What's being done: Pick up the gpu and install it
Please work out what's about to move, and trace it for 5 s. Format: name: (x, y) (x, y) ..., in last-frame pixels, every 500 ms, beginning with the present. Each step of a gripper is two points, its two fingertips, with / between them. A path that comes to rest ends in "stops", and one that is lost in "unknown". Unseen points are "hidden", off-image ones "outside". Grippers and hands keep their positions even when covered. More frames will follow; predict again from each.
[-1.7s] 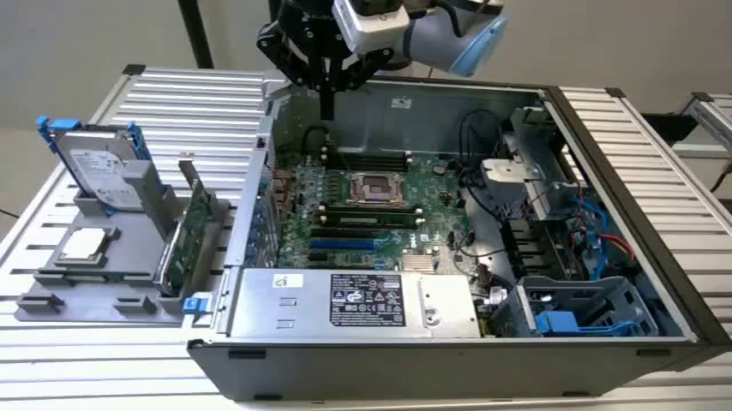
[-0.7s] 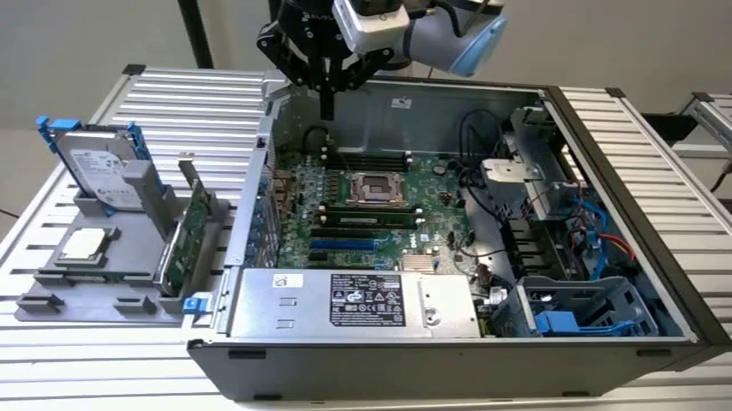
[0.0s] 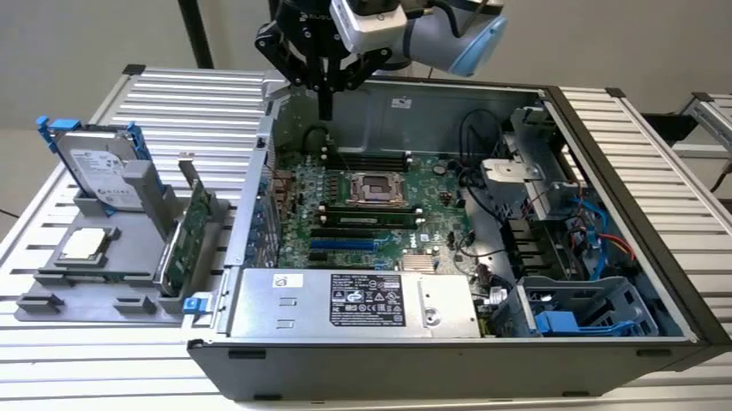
gripper: (327, 117)/(327, 117) (325, 117)/(325, 117) (324, 117)/(324, 117) (322, 117)/(322, 117) (321, 117)/(321, 117) (317, 117)/(317, 117) (314, 117)/(314, 117) (310, 117)/(310, 117) (306, 116)/(306, 116) (303, 116)/(303, 116) (299, 116)/(299, 116)

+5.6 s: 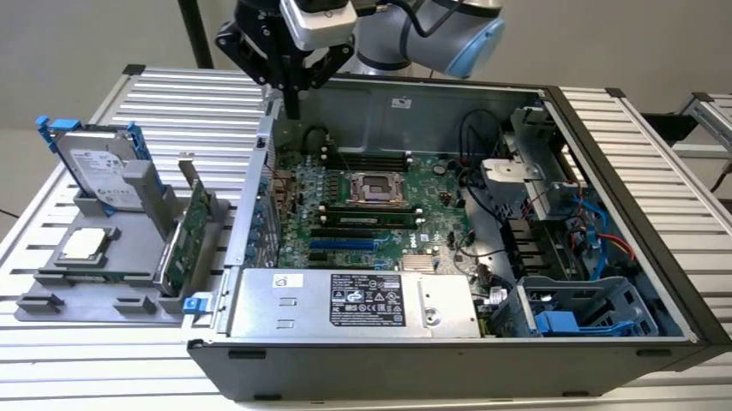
gripper: (296, 116)/(296, 116) (293, 116)/(293, 116) (290, 116)/(290, 116) (287, 116)/(287, 116) (284, 116)/(284, 116) (280, 116)/(280, 116) (276, 116)/(276, 116) (272, 115)/(272, 115) (267, 115)/(267, 115) (263, 115)/(263, 115) (259, 115)/(259, 115)

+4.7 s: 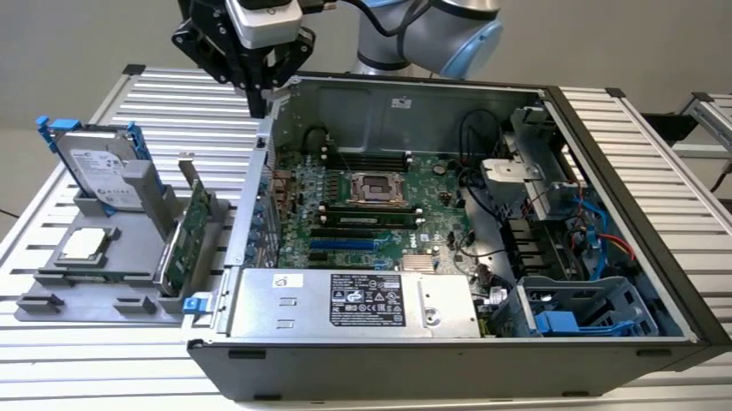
gripper: (261, 115)/(261, 115) (257, 115)/(257, 115) (253, 115)/(253, 115) (249, 115)/(249, 115) (244, 115)/(244, 115) (240, 115)/(240, 115) (235, 114)/(235, 114) (231, 114)/(231, 114) (227, 114)/(227, 114) (224, 114)/(224, 114) (220, 114)/(220, 114)

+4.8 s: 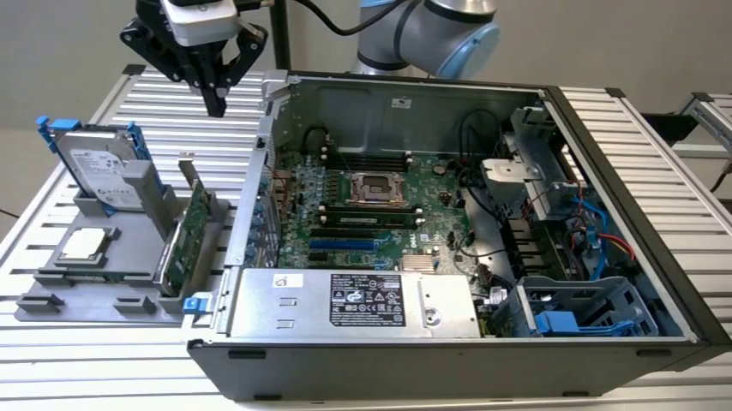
gripper: (221, 114)/(221, 114) (217, 114)/(217, 114) (213, 114)/(213, 114) (210, 114)/(210, 114) (206, 114)/(206, 114) (202, 114)/(202, 114) (198, 113)/(198, 113) (194, 113)/(194, 113) (190, 113)/(190, 113) (185, 113)/(185, 113) (180, 113)/(180, 113)

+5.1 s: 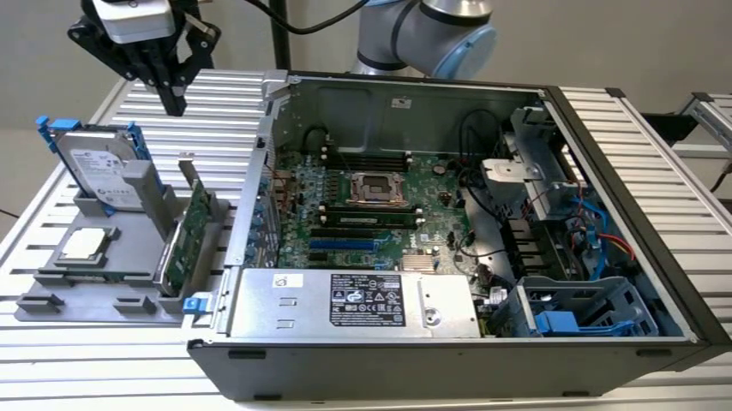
gripper: (180, 113)/(180, 113) (175, 113)/(175, 113) (171, 113)/(171, 113) (171, 113)/(171, 113) (170, 114)/(170, 114) (169, 115)/(169, 115) (169, 117)/(169, 117) (168, 118)/(168, 118) stops

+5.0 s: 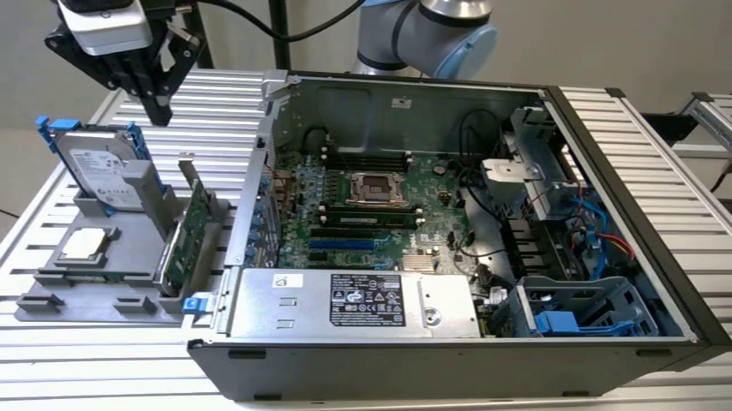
gripper: (166, 122)/(166, 122) (165, 124)/(165, 124) (164, 126)/(164, 126) (163, 128)/(163, 128) (162, 130)/(162, 130) (161, 132)/(161, 132) (159, 134)/(159, 134) (158, 136)/(158, 136) (156, 138)/(156, 138) stops

